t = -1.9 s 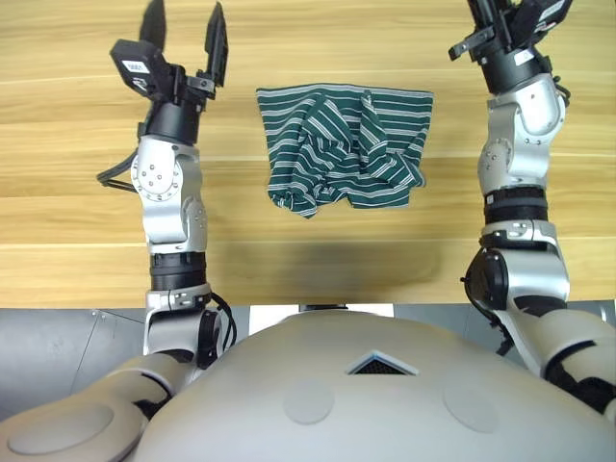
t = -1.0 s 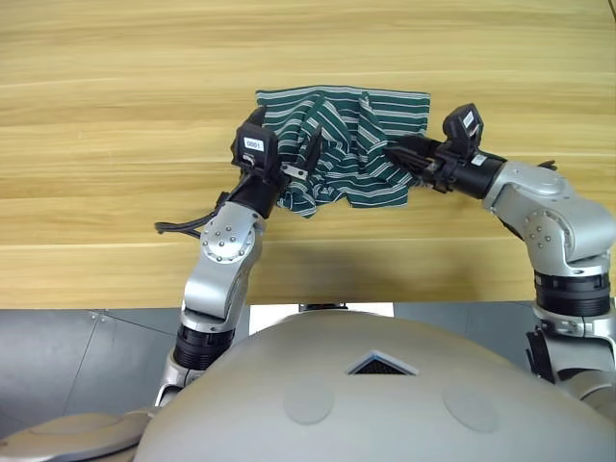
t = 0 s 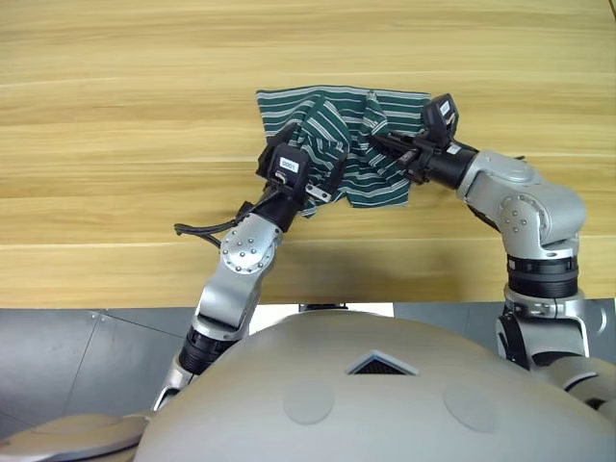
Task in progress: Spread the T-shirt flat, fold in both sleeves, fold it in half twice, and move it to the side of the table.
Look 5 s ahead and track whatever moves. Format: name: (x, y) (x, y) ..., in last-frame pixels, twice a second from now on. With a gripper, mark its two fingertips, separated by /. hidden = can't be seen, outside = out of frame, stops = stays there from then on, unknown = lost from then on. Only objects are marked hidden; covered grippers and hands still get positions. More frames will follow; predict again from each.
green striped T-shirt: (344, 145) (344, 144) (350, 145) (329, 143) (327, 143) (324, 142) (323, 136) (324, 99) (326, 54) (327, 10) (331, 61)
left gripper: (295, 123)/(346, 152) (321, 128)/(363, 158) (324, 145)/(352, 165) (337, 138)/(366, 152) (316, 139)/(334, 149) (284, 133)/(293, 139) (205, 97)/(214, 100) outside outside outside outside
right gripper: (370, 140)/(373, 135) (386, 117)/(390, 114) (436, 139)/(439, 134) (375, 134)/(379, 130) (370, 113)/(374, 109) (376, 101)/(380, 96) (429, 119)/(434, 112) outside outside outside outside

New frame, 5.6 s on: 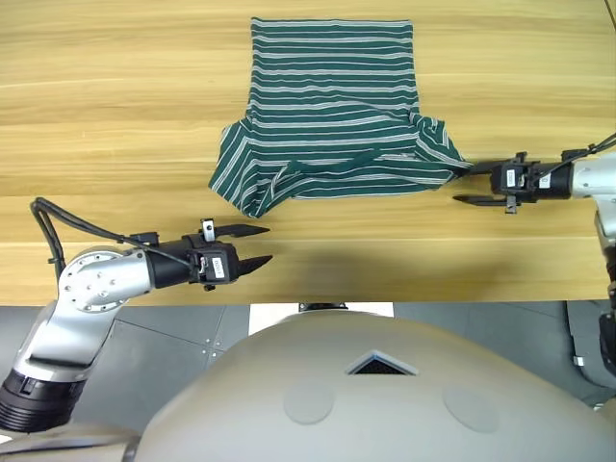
left gripper: (269, 229)/(272, 256) (279, 160)/(287, 183) (289, 92)/(301, 111) (300, 71)/(313, 85) (313, 81)/(322, 90) (321, 85)/(328, 92) (313, 92)/(321, 99) (319, 94)/(325, 101) (324, 96)/(331, 104) (327, 101)/(334, 109) (320, 99)/(326, 106)
right gripper: (452, 197)/(456, 171) (419, 189)/(425, 160) (385, 180)/(394, 149) (374, 172)/(381, 147) (377, 163)/(380, 152) (375, 158)/(377, 153) (386, 198)/(387, 194) (372, 181)/(376, 152) (364, 167)/(371, 148) (368, 160)/(370, 155) (378, 227)/(378, 221)

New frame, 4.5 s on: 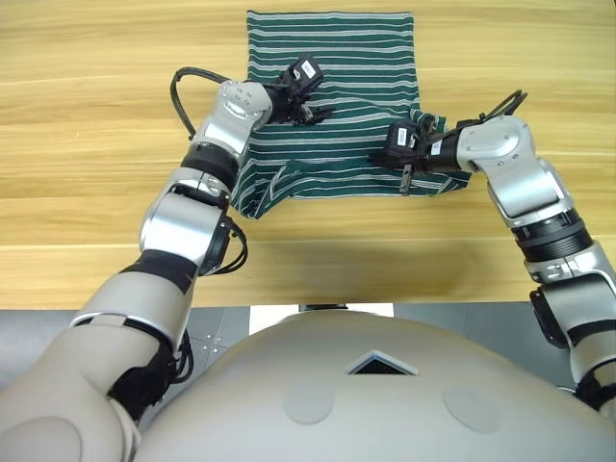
green striped T-shirt: (334, 118) (335, 127) (334, 137) (334, 137) (334, 137) (334, 137) (334, 137) (335, 135) stops
left gripper: (327, 101)/(334, 109) (320, 99)/(326, 106) (314, 74)/(325, 87) (168, 144)/(204, 148) (186, 156)/(214, 169) (203, 167)/(224, 189) (220, 179)/(234, 210) (238, 176)/(258, 200) (255, 174)/(283, 191) (272, 171)/(307, 181) (261, 155)/(294, 163)
right gripper: (368, 160)/(370, 155) (378, 227)/(378, 221) (384, 263)/(378, 240) (402, 187)/(414, 147) (413, 179)/(426, 139) (423, 171)/(439, 131) (434, 164)/(451, 122) (440, 169)/(453, 140) (446, 175)/(454, 158) (451, 180)/(455, 176) (443, 174)/(446, 168)

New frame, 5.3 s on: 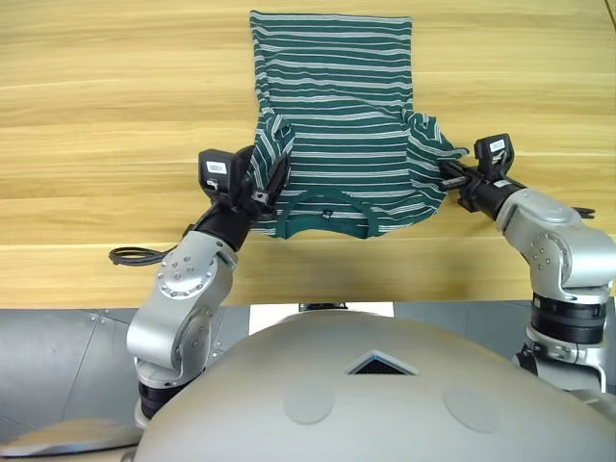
green striped T-shirt: (338, 132) (335, 129) (333, 128) (333, 128) (333, 128) (334, 124) (344, 136) (351, 144) (351, 130) (350, 116) (349, 102)
left gripper: (254, 145)/(287, 153) (255, 155)/(286, 164) (251, 150)/(286, 172) (237, 174)/(253, 237) (260, 171)/(267, 223) (262, 184)/(265, 208) (270, 211)/(270, 216) (271, 192)/(271, 197) (242, 128)/(250, 132) (212, 64)/(228, 66) (183, 0)/(207, 0)
right gripper: (438, 170)/(441, 164) (408, 178)/(411, 173) (386, 199)/(392, 179) (404, 234)/(407, 183) (405, 209)/(410, 162) (405, 198)/(406, 177) (412, 216)/(411, 210) (464, 207)/(463, 201) (426, 145)/(435, 134) (388, 82)/(407, 67) (350, 20)/(379, 0)

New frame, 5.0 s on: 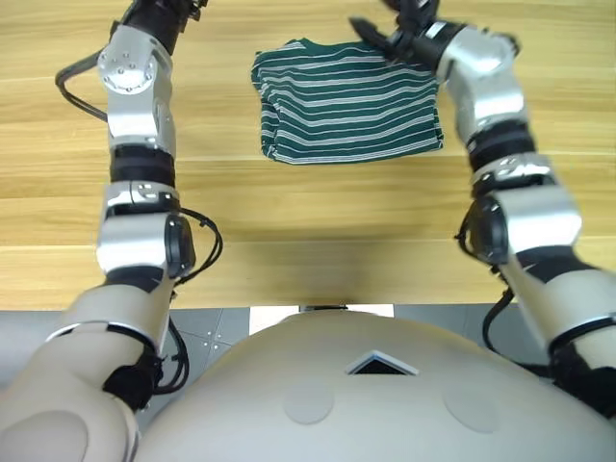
green striped T-shirt: (349, 102) (346, 115) (331, 140) (317, 166) (313, 159) (313, 147) (315, 142) (315, 142) (315, 142) (312, 138) (311, 127)
left gripper: (183, 0)/(207, 0) (94, 8)/(140, 0) (81, 4)/(130, 0) (67, 0)/(119, 0) (108, 0)/(178, 0) (167, 32)/(226, 59) (253, 143)/(274, 198) (287, 181)/(297, 233) (293, 201)/(299, 233) (289, 207)/(290, 218) (279, 162)/(279, 169)
right gripper: (350, 20)/(379, 0) (304, 95)/(318, 85) (322, 152)/(330, 146) (341, 210)/(342, 206) (351, 176)/(351, 172) (371, 162)/(371, 158) (401, 181)/(398, 167) (393, 199)/(386, 171) (387, 197)/(380, 174) (379, 191)/(377, 182) (381, 149)/(380, 141)

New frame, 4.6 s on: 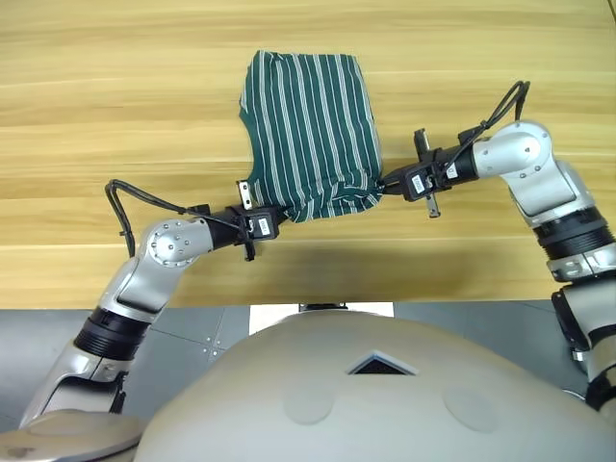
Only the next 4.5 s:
green striped T-shirt: (311, 138) (311, 124) (312, 109) (312, 93) (315, 85) (321, 82) (326, 79) (423, 69) (518, 81) (534, 85)
left gripper: (288, 208)/(288, 215) (276, 151)/(277, 158) (265, 103)/(270, 112) (255, 70)/(267, 84) (230, 45)/(254, 59) (197, 26)/(234, 35) (163, 8)/(214, 11) (144, 0)/(203, 0) (134, 0)/(197, 0) (105, 0)/(182, 0)
right gripper: (377, 190)/(376, 184) (382, 139)/(381, 131) (384, 92)/(385, 79) (380, 50)/(391, 27) (367, 42)/(378, 20) (347, 58)/(355, 43) (327, 74)/(331, 66) (419, 68)/(423, 64) (519, 69)/(525, 66) outside

